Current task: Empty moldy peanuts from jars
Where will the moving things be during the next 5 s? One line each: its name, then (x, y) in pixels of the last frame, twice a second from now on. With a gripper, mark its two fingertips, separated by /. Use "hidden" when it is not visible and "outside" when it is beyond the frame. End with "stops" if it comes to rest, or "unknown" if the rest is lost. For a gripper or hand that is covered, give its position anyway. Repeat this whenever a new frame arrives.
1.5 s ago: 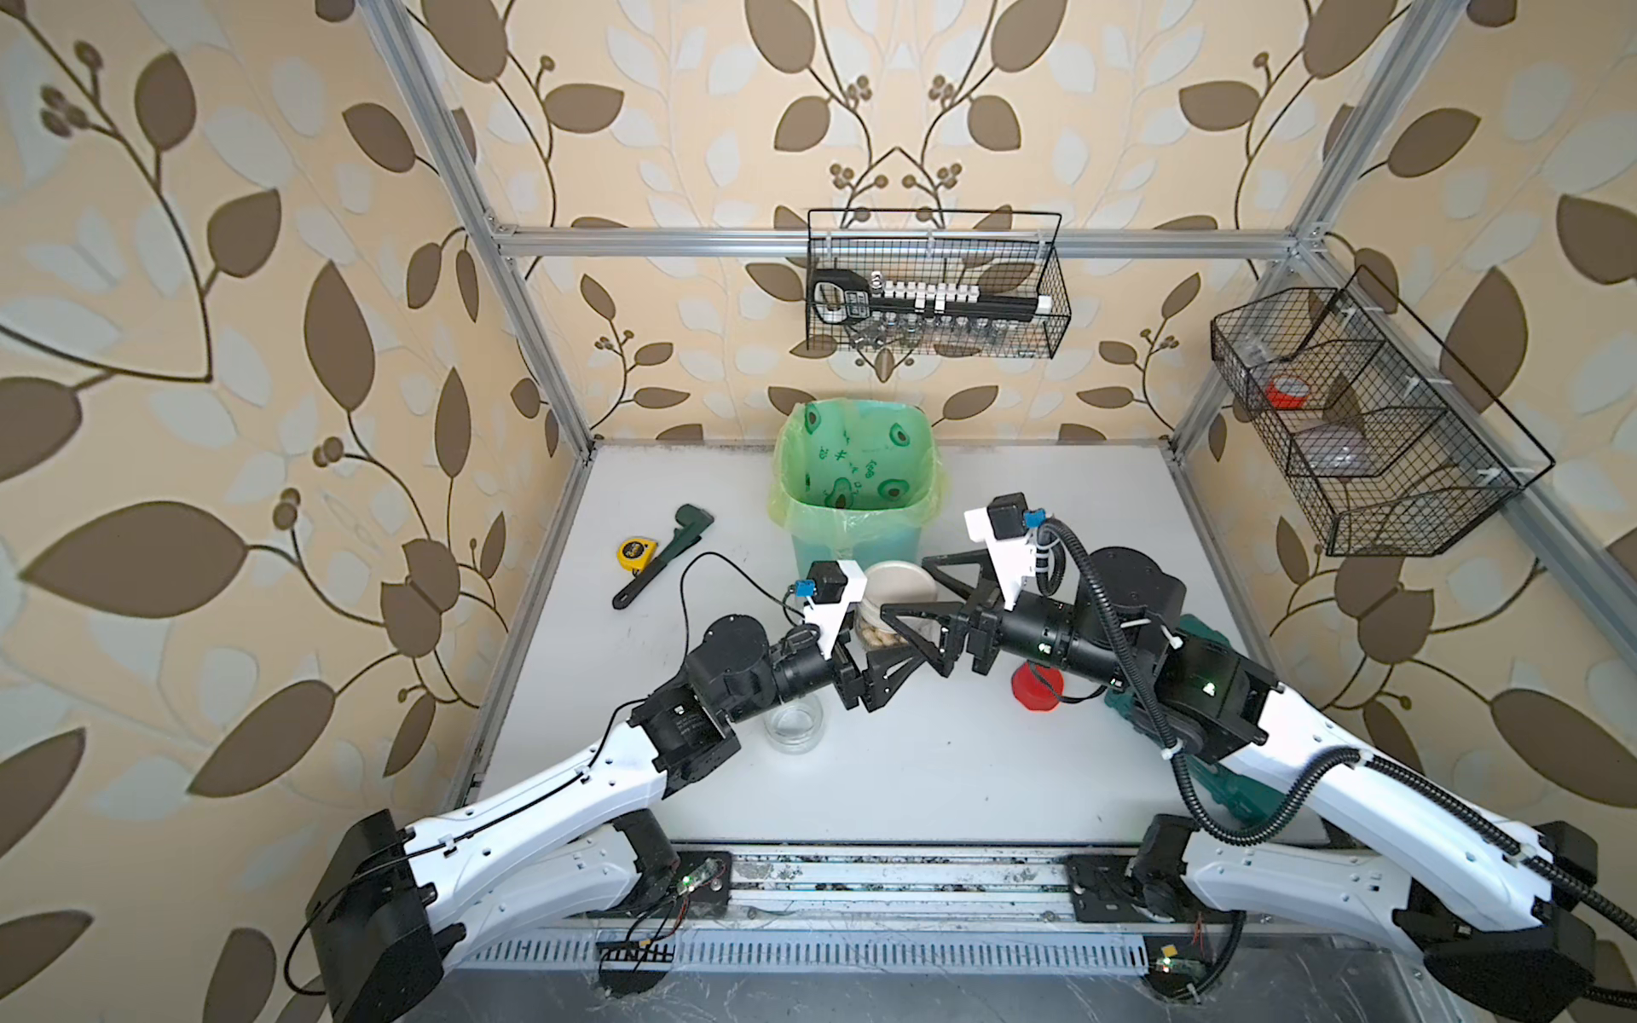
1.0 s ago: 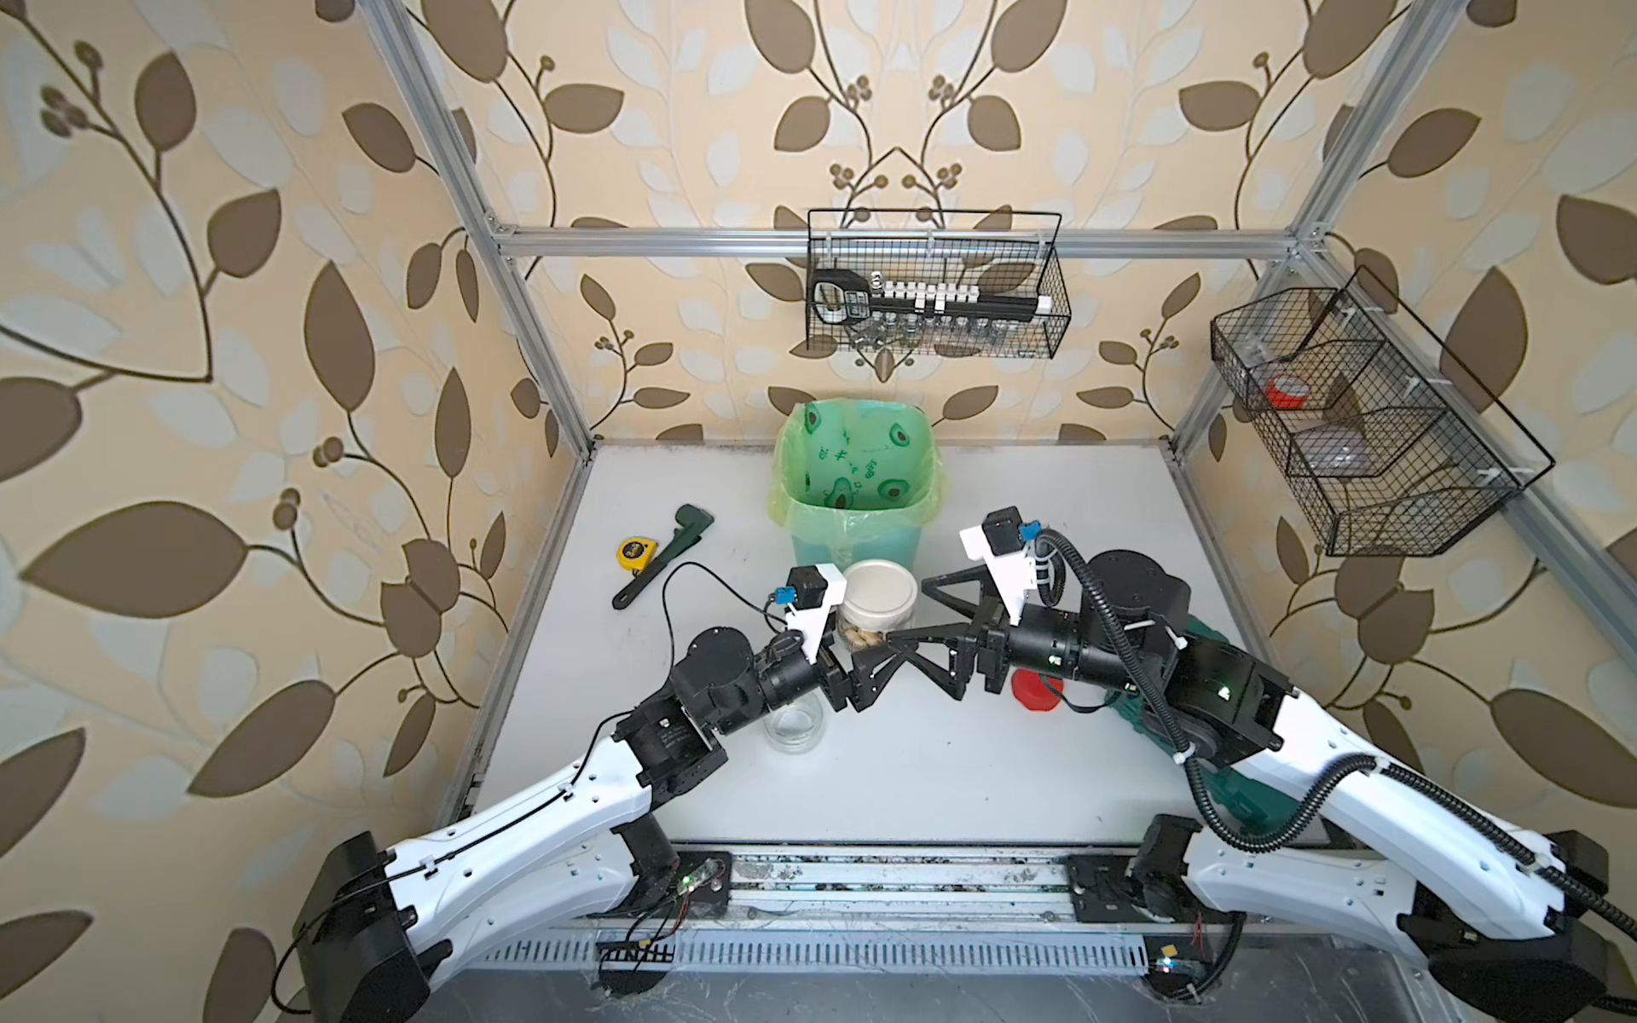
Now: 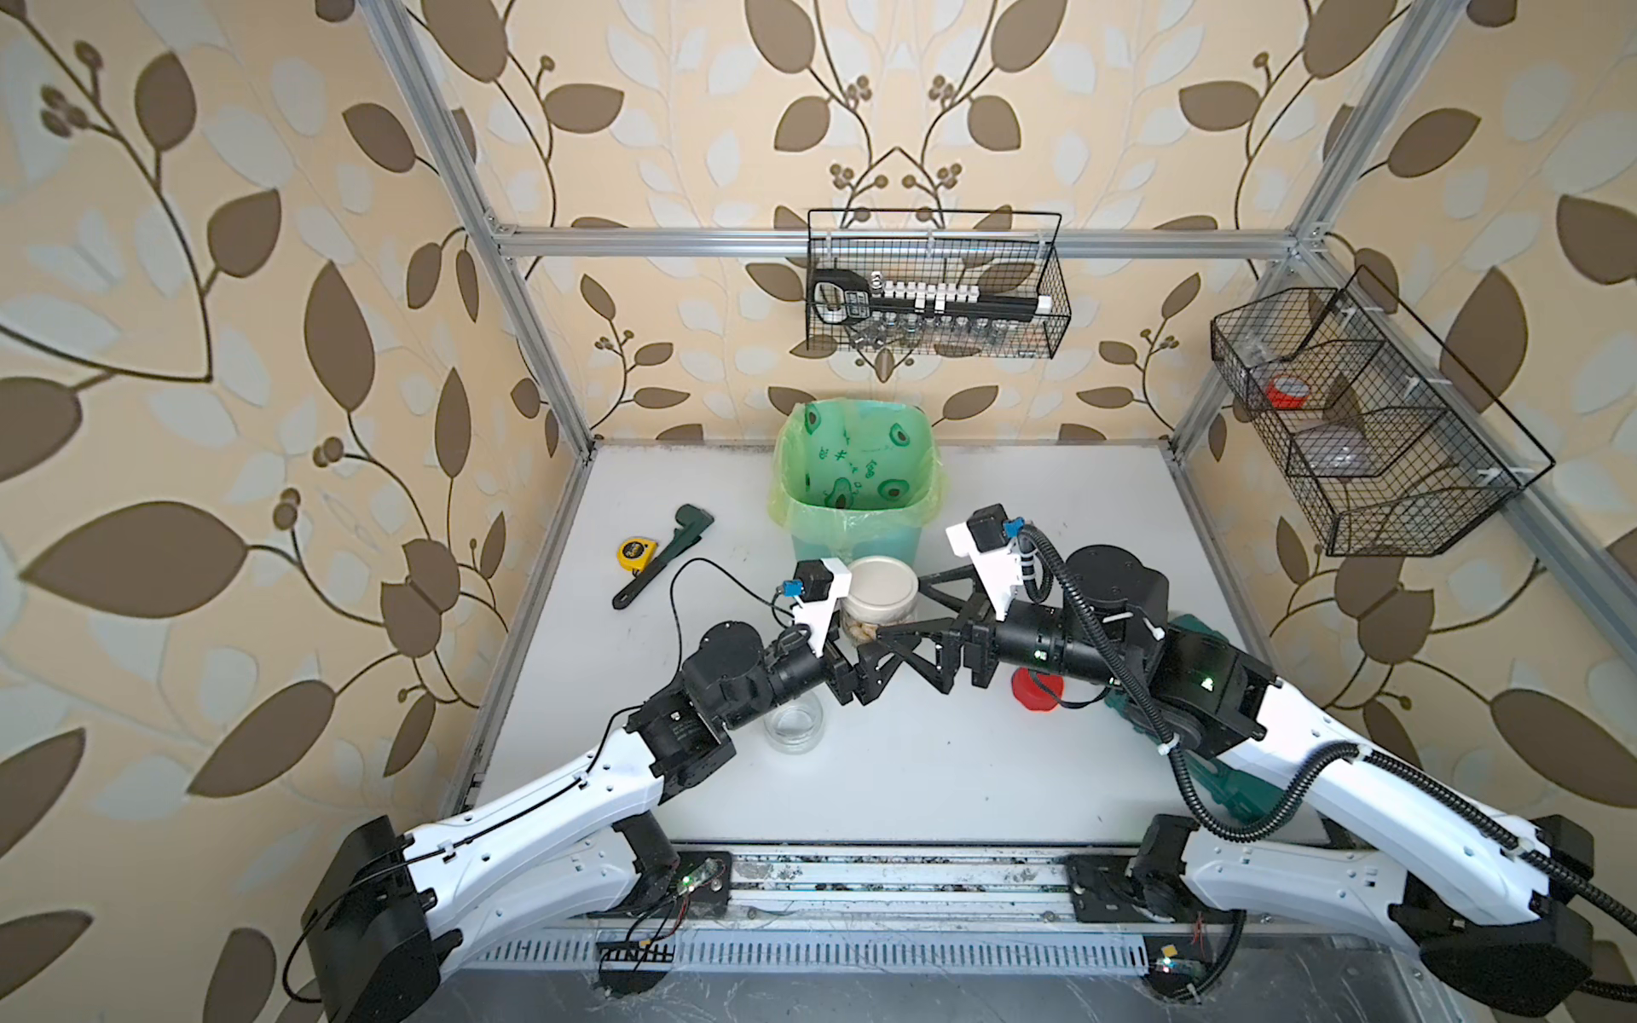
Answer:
clear peanut jar: (875, 611) (873, 618) (870, 624) (868, 625) (866, 623) (866, 620) (867, 620) (868, 621) (876, 629) (886, 644) (885, 650)
robot's left gripper: (879, 592)/(918, 636) (882, 600)/(919, 647) (872, 604)/(910, 650) (869, 607)/(906, 654) (864, 602)/(903, 647) (865, 603)/(904, 649) (868, 604)/(906, 649) (868, 605)/(906, 650) (878, 611)/(913, 661) (894, 629)/(920, 686) (891, 633)/(917, 691)
robot's right gripper: (878, 635)/(915, 588) (872, 638)/(917, 591) (895, 610)/(945, 571) (918, 604)/(967, 569) (854, 650)/(903, 602) (841, 632)/(893, 586) (837, 626)/(891, 583) (845, 618)/(888, 585) (861, 622)/(895, 587) (881, 635)/(893, 597) (897, 624)/(907, 587)

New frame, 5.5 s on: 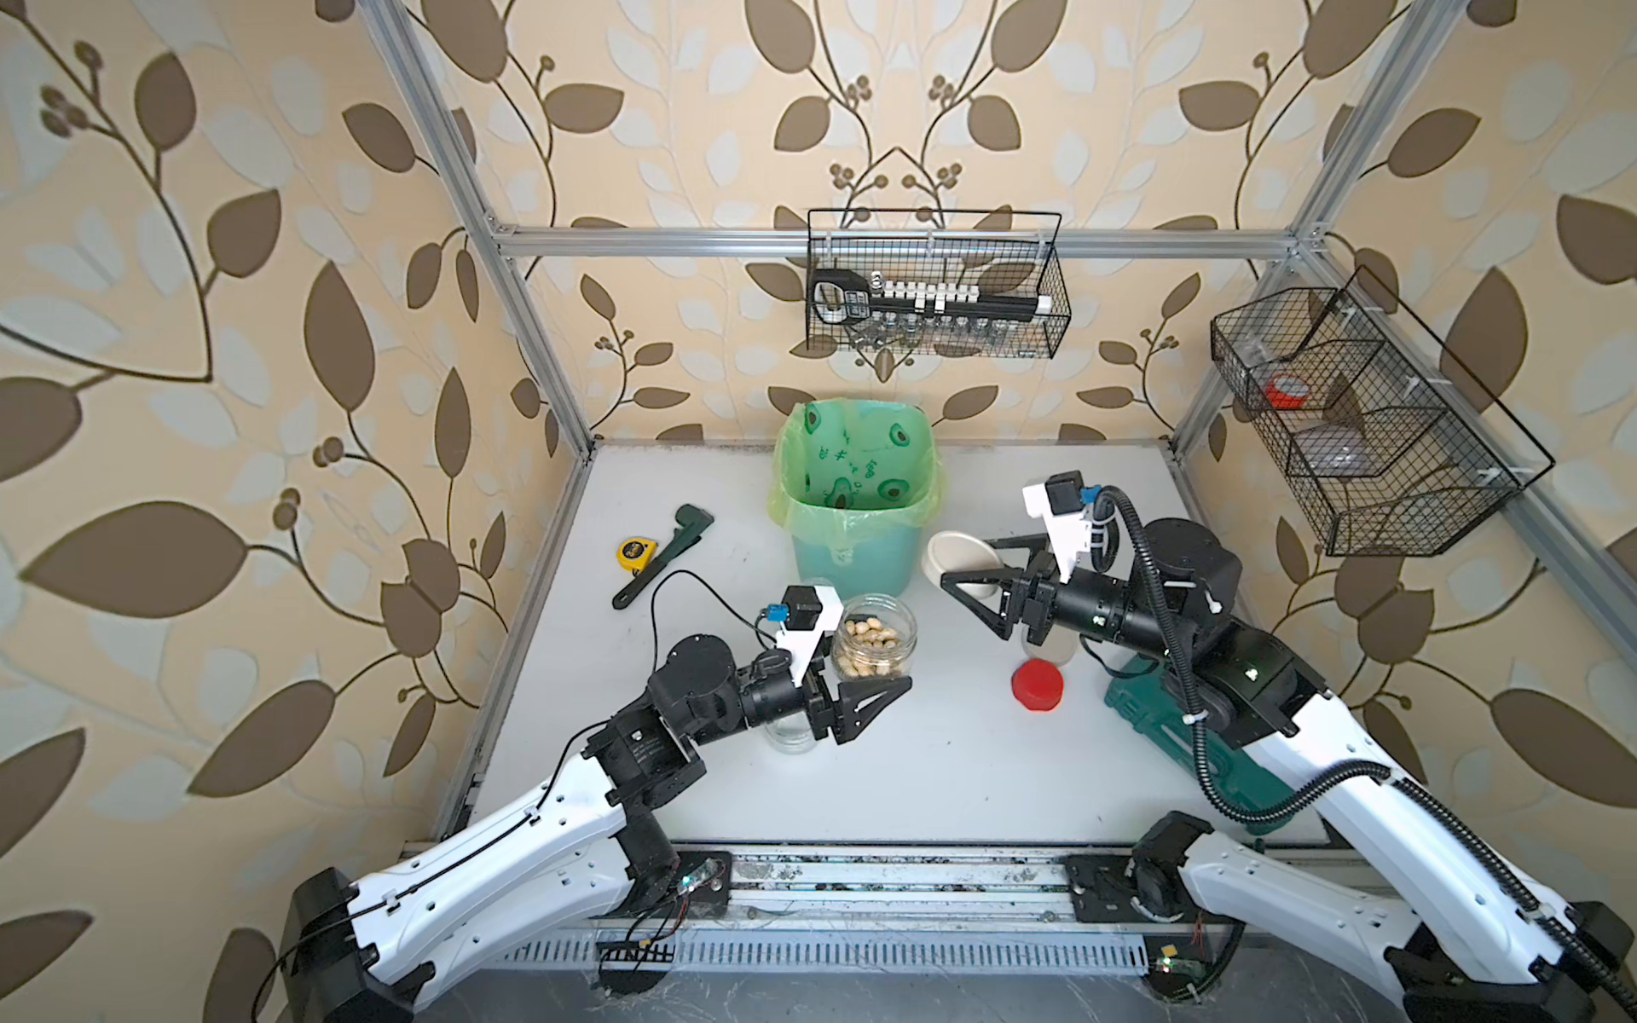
clear peanut jar: (872, 639) (844, 634) (827, 629) (818, 627) (816, 627) (814, 627) (809, 625) (812, 626) (821, 632) (836, 632) (841, 624)
beige jar lid: (962, 563) (1041, 562) (1038, 595) (1021, 619) (1010, 624) (1000, 628) stops
robot's left gripper: (877, 621)/(907, 678) (847, 615)/(884, 667) (823, 610)/(867, 657) (816, 610)/(861, 657) (817, 612)/(861, 658) (808, 612)/(856, 652) (801, 607)/(850, 646) (803, 607)/(852, 647) (816, 611)/(861, 655) (832, 606)/(875, 655) (839, 598)/(882, 647)
robot's right gripper: (945, 577)/(972, 550) (1020, 565)/(1072, 560) (1020, 596)/(1071, 596) (1001, 614)/(1048, 618) (980, 623)/(1026, 625) (976, 616)/(1021, 618) (974, 622)/(1028, 624) (977, 582)/(1032, 583) (958, 600)/(995, 586) (945, 604)/(953, 619) (885, 623)/(890, 650)

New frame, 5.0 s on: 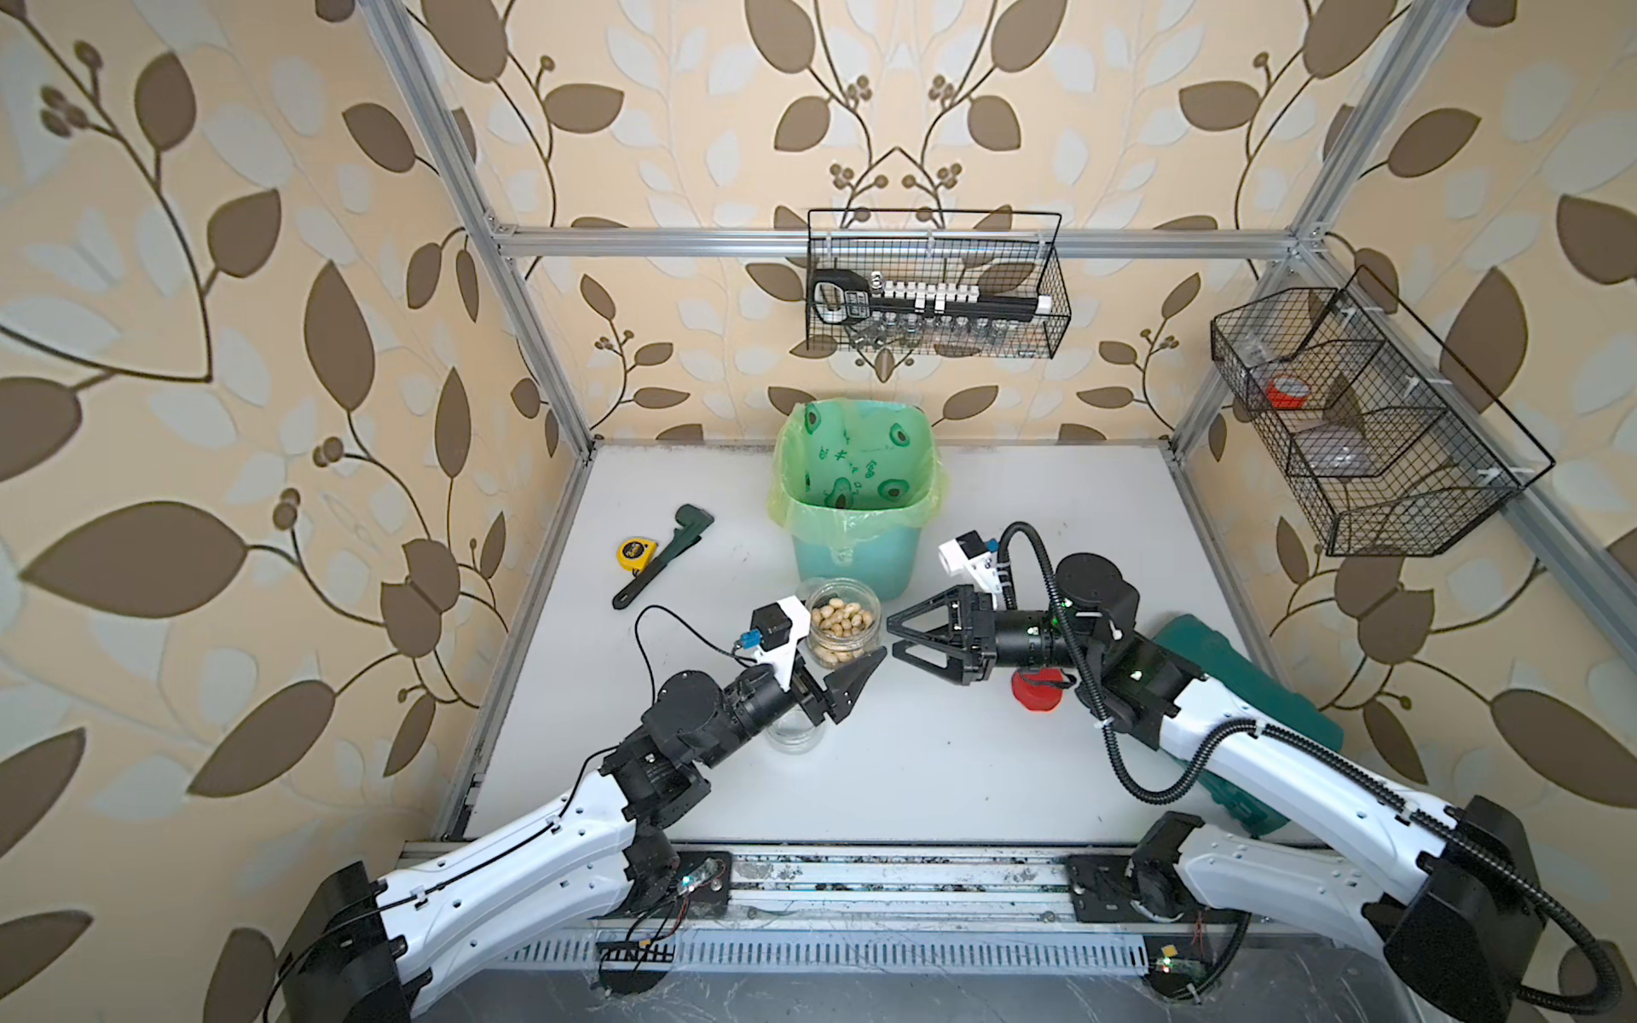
clear peanut jar: (842, 624) (838, 621) (836, 618) (836, 617) (836, 616) (835, 615) (837, 615) (859, 603) (915, 573) (956, 530) (938, 470)
robot's left gripper: (838, 598)/(881, 647) (839, 598)/(883, 647) (831, 591)/(877, 639) (830, 590)/(877, 637) (830, 590)/(878, 637) (832, 585)/(879, 632) (832, 587)/(880, 633) (835, 592)/(890, 648) (818, 590)/(875, 647) (810, 589)/(871, 638) (768, 580)/(838, 614)
robot's right gripper: (888, 624)/(893, 650) (851, 616)/(855, 643) (844, 602)/(849, 629) (840, 599)/(847, 627) (839, 598)/(847, 625) (840, 591)/(845, 620) (841, 592)/(846, 621) (853, 590)/(858, 617) (931, 545)/(933, 572) (978, 513)/(983, 539) (978, 440)/(989, 462)

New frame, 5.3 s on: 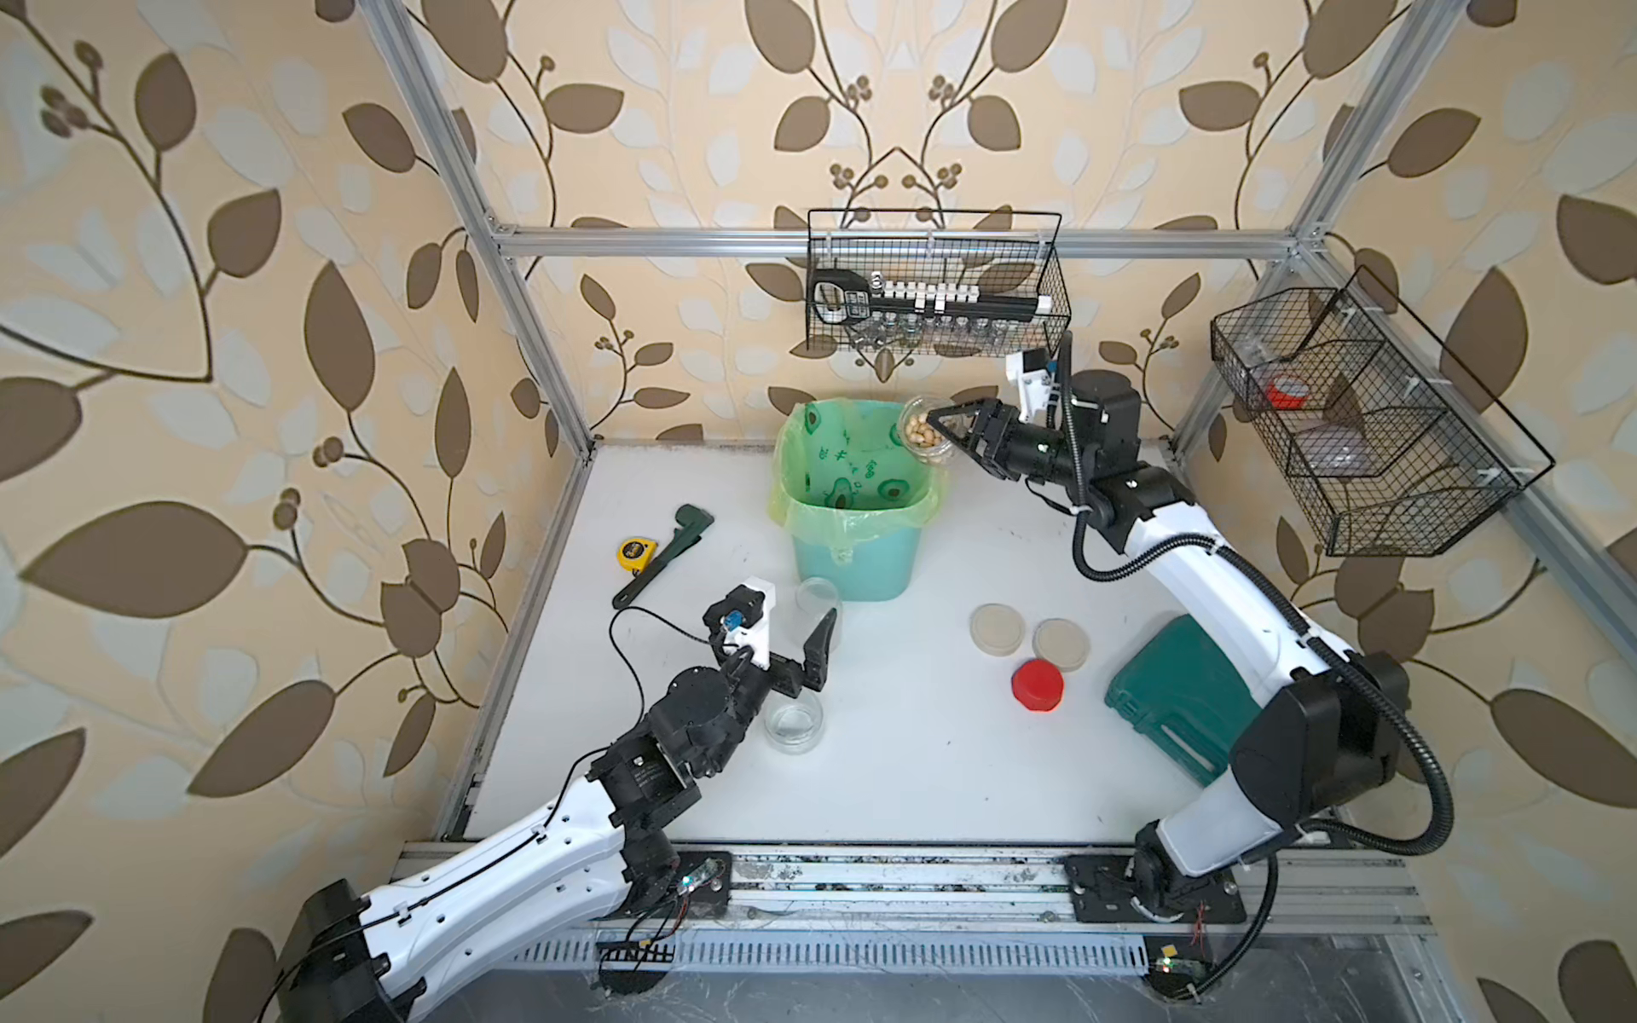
clear peanut jar: (926, 430) (900, 433) (879, 438) (874, 456) (870, 468) (874, 464) (914, 436) (915, 424) (889, 438) (879, 456) (871, 469)
robot's right gripper: (931, 415)/(952, 433) (902, 396)/(935, 404) (868, 426)/(912, 420) (861, 444)/(907, 428) (860, 447)/(905, 425) (857, 448)/(903, 428) (929, 419)/(962, 426) (918, 414)/(943, 424) (870, 420)/(913, 410) (858, 448)/(903, 424) (860, 451)/(904, 423)

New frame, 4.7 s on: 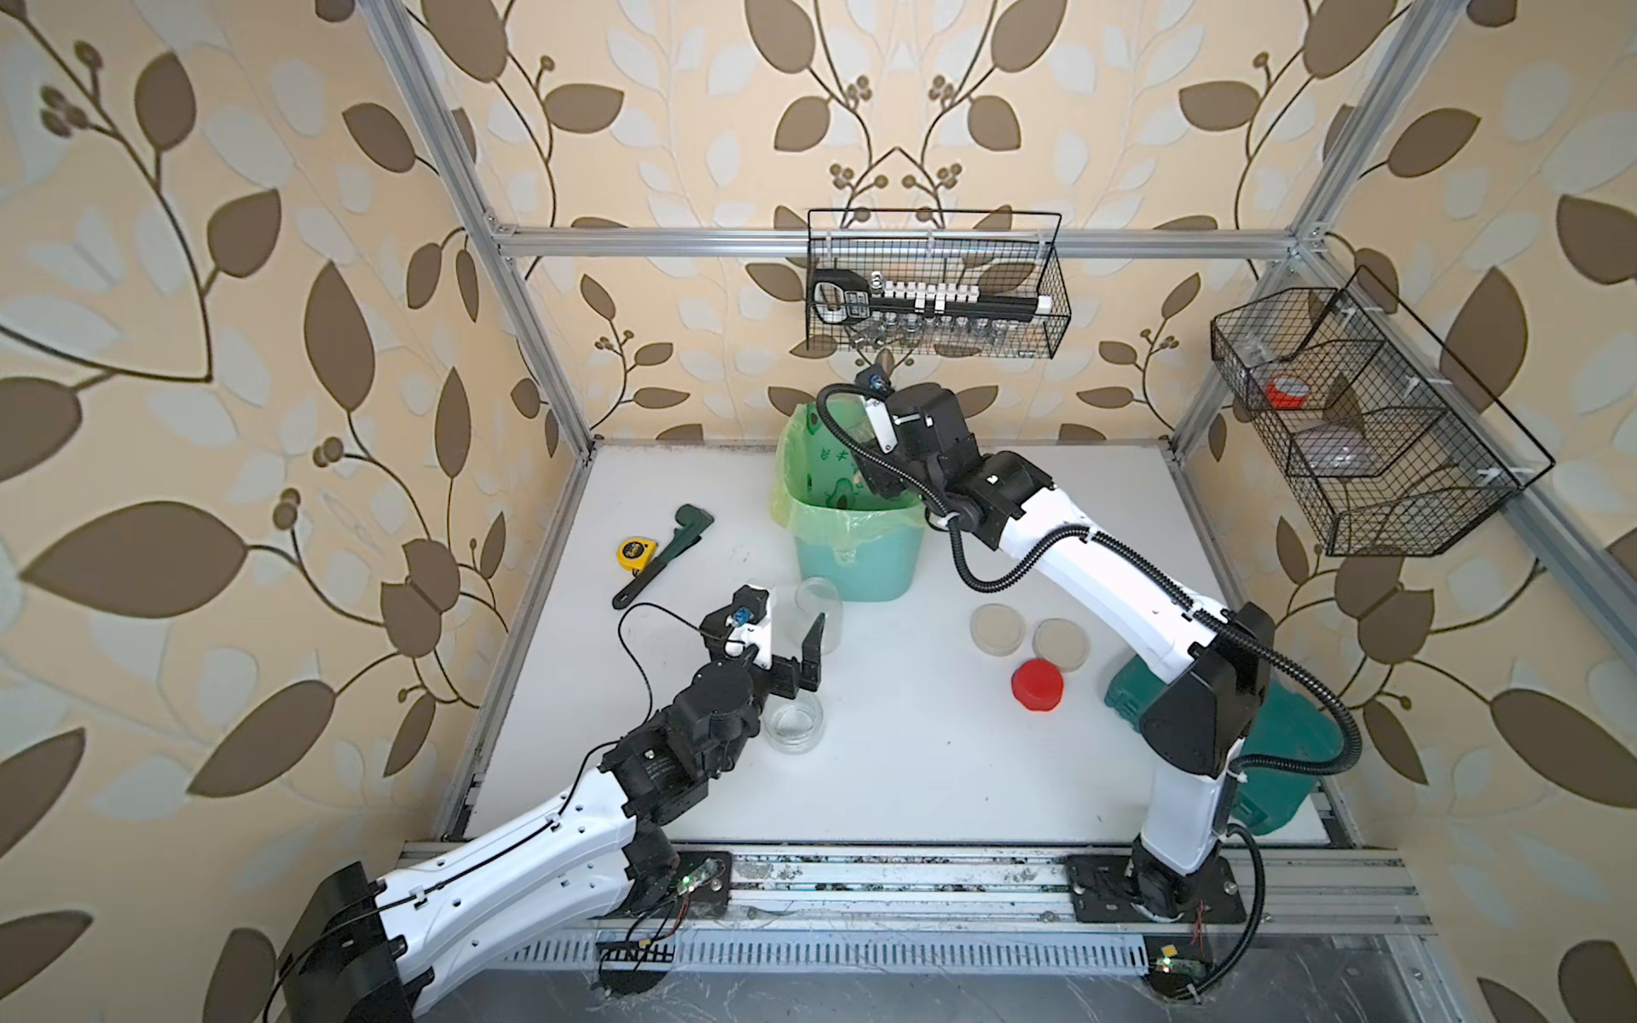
clear peanut jar: (877, 463) (867, 473) (872, 471) (900, 447) (946, 407) (932, 423) (919, 439) (907, 453) (897, 460) (885, 468) (881, 468)
robot's right gripper: (863, 447)/(908, 422) (857, 451)/(900, 420) (867, 448)/(910, 418) (886, 439)/(933, 416) (948, 398)/(985, 399) (934, 409)/(965, 411) (913, 432)/(956, 423) (892, 441)/(938, 420) (890, 446)/(935, 419) (882, 448)/(925, 418) (877, 449)/(919, 416)

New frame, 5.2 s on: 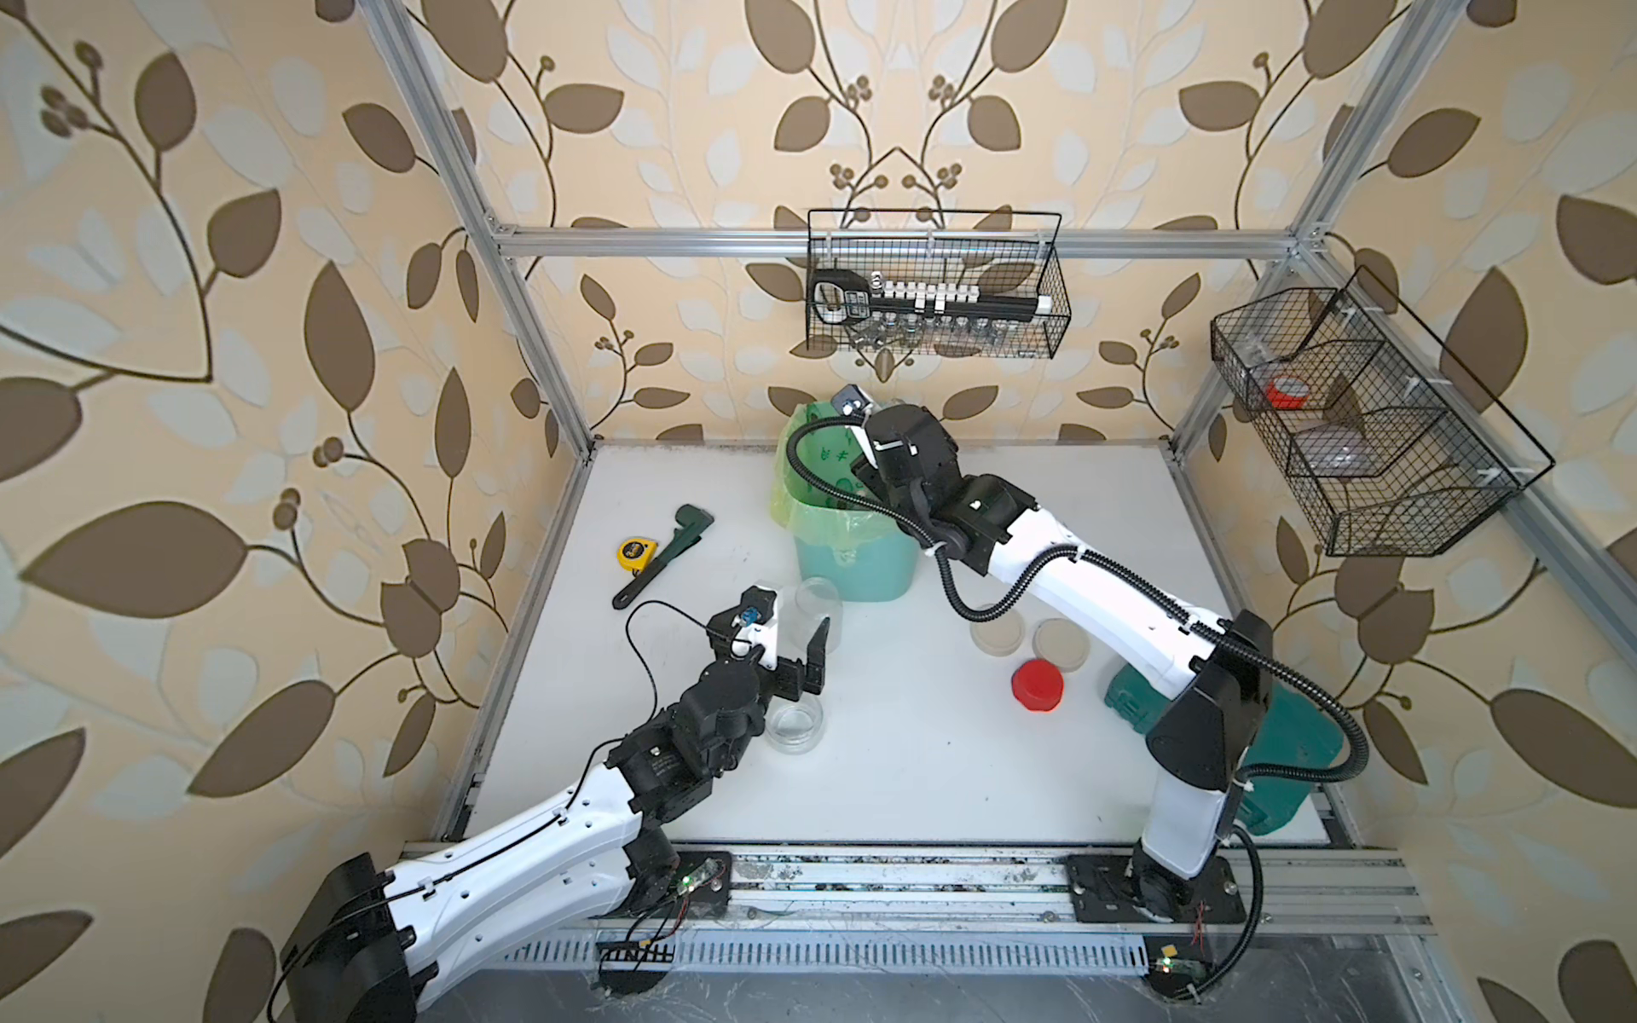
clear peanut jar: (880, 468) (898, 449) (929, 422) (908, 442) (886, 453) (881, 443) (884, 430) (889, 423) (940, 426) (991, 460) (998, 614)
robot's left gripper: (756, 601)/(826, 622) (756, 601)/(826, 622) (756, 602)/(826, 622) (754, 600)/(824, 619) (752, 599)/(823, 618) (753, 600)/(823, 619) (753, 600)/(823, 619) (753, 600)/(823, 619) (753, 600)/(824, 619) (759, 600)/(829, 620) (803, 594)/(860, 623)
robot's right gripper: (876, 447)/(917, 414) (896, 432)/(944, 411) (906, 423)/(951, 410) (885, 439)/(932, 421) (875, 445)/(919, 416) (874, 449)/(911, 414) (870, 446)/(903, 409) (872, 447)/(907, 410) (941, 410)/(996, 390) (984, 449)/(1022, 444) (992, 611)/(1017, 609)

